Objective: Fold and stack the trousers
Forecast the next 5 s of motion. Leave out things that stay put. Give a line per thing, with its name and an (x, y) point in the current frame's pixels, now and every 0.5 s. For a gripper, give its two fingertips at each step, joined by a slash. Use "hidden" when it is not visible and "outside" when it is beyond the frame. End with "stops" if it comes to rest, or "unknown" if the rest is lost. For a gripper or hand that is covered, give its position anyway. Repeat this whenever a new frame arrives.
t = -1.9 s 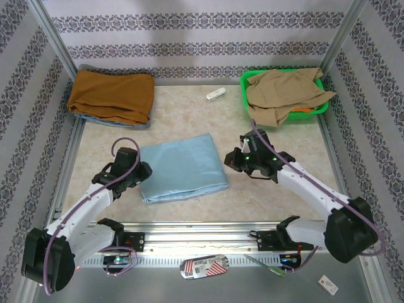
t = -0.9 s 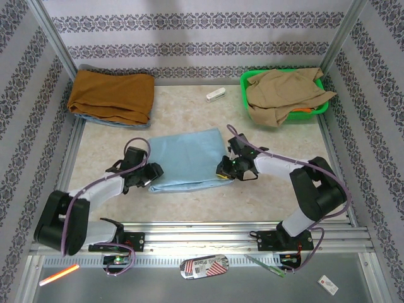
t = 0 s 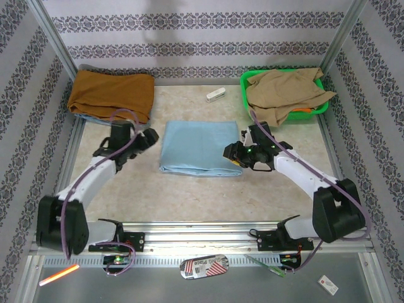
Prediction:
brown folded trousers: (112, 97) (112, 97) (112, 97) (112, 98) (112, 98) (113, 106) (113, 114) (114, 117) stops
folded blue denim jeans: (113, 104) (113, 104) (113, 104) (113, 104) (113, 104) (115, 112) (116, 121) (117, 124) stops
robot's left gripper: (141, 146)/(155, 136) (100, 136)/(102, 128) (94, 123)/(94, 118) (96, 121)/(96, 118) (96, 120)/(96, 120) (105, 138)/(105, 138) (113, 156)/(116, 140) (145, 150)/(161, 140) (163, 156)/(178, 150) (169, 157)/(171, 157) (174, 148)/(174, 147)
robot's right gripper: (224, 156)/(230, 160) (224, 155)/(231, 159) (223, 155)/(230, 160) (223, 156)/(230, 161) (225, 154)/(232, 159) (226, 153)/(233, 158) (231, 152)/(239, 158) (235, 155)/(247, 161) (233, 159)/(246, 164) (233, 158)/(236, 160) (234, 150)/(235, 151)

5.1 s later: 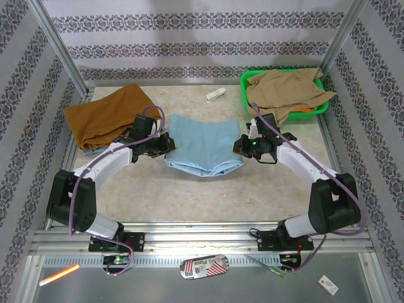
light blue trousers: (204, 146) (197, 129) (135, 102) (120, 108) (112, 115) (110, 117) (110, 117) (110, 117) (108, 107) (107, 98) (107, 97)
brown folded trousers: (114, 117) (114, 117) (114, 117) (114, 117) (114, 117) (114, 117) (114, 117) (114, 117) (112, 109) (111, 101) (112, 100)
folded blue denim jeans: (117, 124) (117, 124) (117, 124) (117, 124) (117, 124) (117, 124) (117, 124) (117, 124) (115, 115) (115, 106) (115, 105)
robot's left gripper: (174, 147)/(175, 146) (164, 130)/(165, 130) (101, 113)/(102, 113) (89, 117)/(89, 117) (81, 123)/(81, 123) (70, 145)/(79, 125) (85, 134)/(92, 124) (118, 156)/(118, 156) (104, 144)/(104, 144) (104, 127)/(104, 127) (94, 130)/(95, 127)
robot's right gripper: (234, 150)/(235, 150) (227, 134)/(228, 135) (176, 102)/(177, 102) (161, 102)/(162, 102) (152, 100)/(157, 101) (172, 93)/(181, 98) (187, 102)/(197, 107) (219, 147)/(229, 153) (239, 141)/(249, 148) (243, 142)/(253, 149) (251, 138)/(262, 144)

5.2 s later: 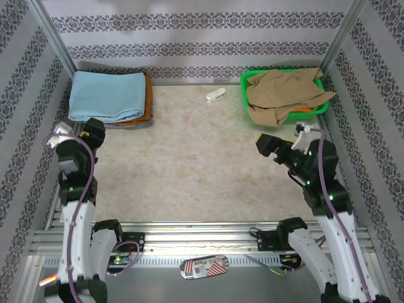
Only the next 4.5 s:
robot's left gripper: (88, 130)/(95, 119) (90, 164)/(104, 147) (103, 159)/(124, 152) (116, 138)/(137, 138) (117, 142)/(138, 141) (117, 142)/(138, 141) (117, 142)/(138, 141) (119, 141)/(140, 141) (121, 140)/(142, 141) (122, 140)/(143, 142)
robot's right gripper: (259, 135)/(276, 140) (264, 137)/(288, 140) (256, 136)/(279, 134) (256, 147)/(280, 142) (261, 144)/(283, 143) (265, 136)/(287, 138) stops

